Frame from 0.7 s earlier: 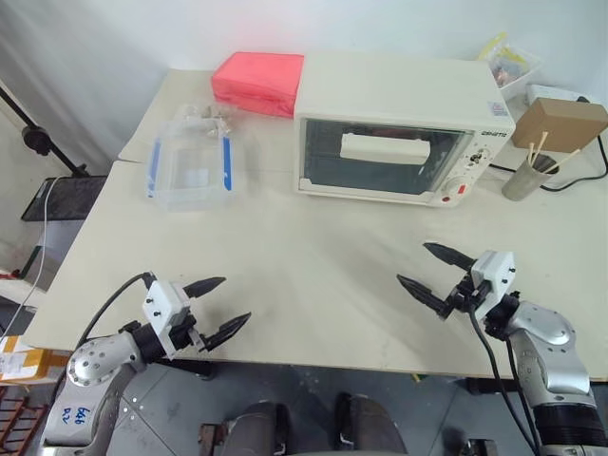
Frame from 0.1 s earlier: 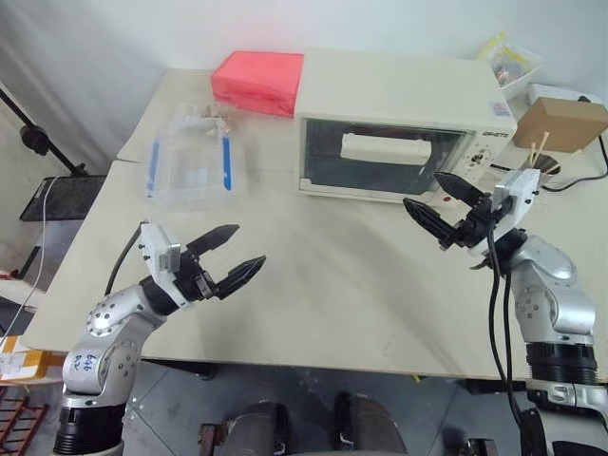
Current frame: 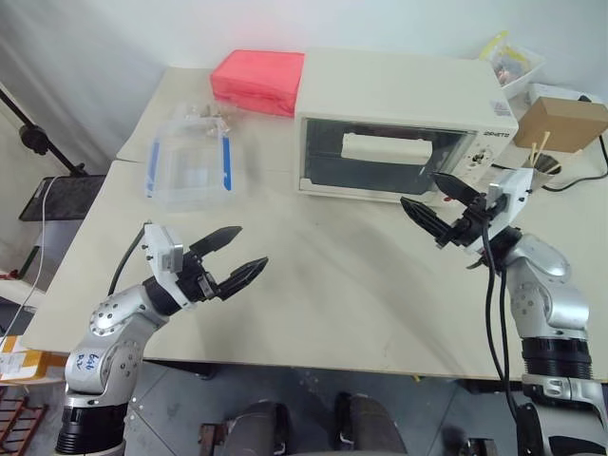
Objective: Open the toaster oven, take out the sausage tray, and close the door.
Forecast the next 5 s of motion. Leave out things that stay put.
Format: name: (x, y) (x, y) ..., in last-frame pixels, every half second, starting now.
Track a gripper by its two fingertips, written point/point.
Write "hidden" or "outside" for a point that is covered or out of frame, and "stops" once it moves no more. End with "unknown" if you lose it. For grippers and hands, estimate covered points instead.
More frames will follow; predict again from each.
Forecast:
glass toaster oven door: (380, 160) (381, 173) (382, 186) (381, 204) (379, 223) (366, 231) (366, 231) (366, 231) (366, 231) (370, 229) (374, 227)
silver baking tray: hidden hidden (369, 136) (372, 136) (377, 136) (367, 136) (365, 135) (363, 133) (369, 137) (377, 164) (378, 195)
red sausage: hidden hidden hidden hidden hidden hidden hidden hidden (375, 126) (380, 148) (380, 175)
red sausage: hidden hidden (389, 124) (393, 125) (397, 125) (388, 125) (386, 124) (384, 122) (390, 126) (400, 152) (402, 179)
red sausage: hidden hidden (394, 131) (398, 131) (403, 132) (394, 131) (393, 129) (391, 128) (396, 133) (408, 162) (411, 192)
left gripper: (242, 227)/(269, 257) (263, 195)/(280, 214) (283, 162)/(292, 170) (310, 165)/(313, 168) (330, 197)/(332, 201) (319, 227)/(323, 235) (315, 195)/(329, 211) (311, 163)/(335, 188) (319, 138)/(347, 162) (318, 133)/(345, 154) (310, 158)/(325, 171)
right gripper: (400, 198)/(431, 173) (394, 219)/(426, 188) (388, 241)/(420, 202) (399, 268)/(431, 229) (427, 283)/(461, 246) (400, 217)/(438, 177) (385, 187)/(408, 163) (370, 157)/(377, 150) (367, 159)/(370, 155) (374, 192)/(374, 187) (379, 227)/(377, 221)

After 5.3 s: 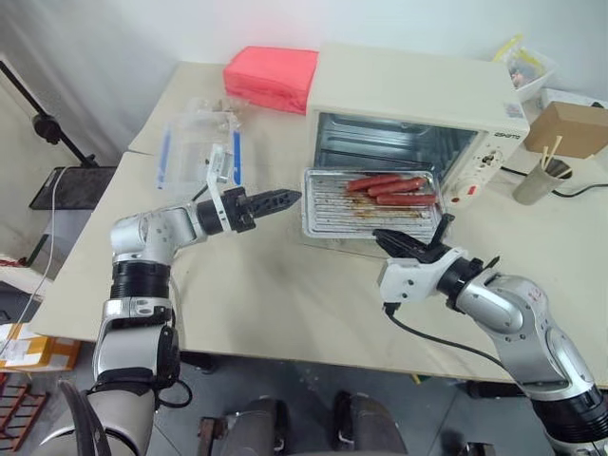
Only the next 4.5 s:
glass toaster oven door: (374, 227) (374, 227) (373, 228) (370, 229) (364, 230) (371, 204) (397, 160) (394, 159) (396, 160) (389, 158)
silver baking tray: (372, 205) (339, 212) (315, 212) (260, 221) (235, 227) (213, 223) (249, 232) (349, 267) (372, 274) (369, 280)
red sausage: (373, 181) (335, 189) (320, 198) (278, 225) (228, 223) (193, 210) (235, 215) (342, 259) (377, 271) (390, 270)
red sausage: (396, 186) (361, 192) (343, 200) (295, 227) (241, 229) (220, 219) (256, 229) (351, 273) (381, 282) (400, 291)
red sausage: (406, 199) (369, 201) (350, 209) (301, 234) (258, 229) (237, 217) (273, 232) (362, 284) (396, 299) (411, 305)
left gripper: (302, 194)/(298, 196) (317, 209)/(311, 215) (289, 221)/(284, 226) (234, 232)/(230, 238) (218, 245)/(218, 251) (203, 239)/(204, 245) (235, 247)/(233, 253) (316, 269)/(312, 274) (344, 269)/(338, 272) (336, 265)/(320, 277)
right gripper: (375, 237)/(372, 231) (351, 243)/(348, 237) (381, 249)/(381, 239) (438, 264)/(445, 249) (432, 274)/(433, 271) (425, 225)/(427, 221) (439, 235)/(443, 228) (464, 339)/(483, 292) (477, 359)/(501, 313) (471, 346)/(496, 301)

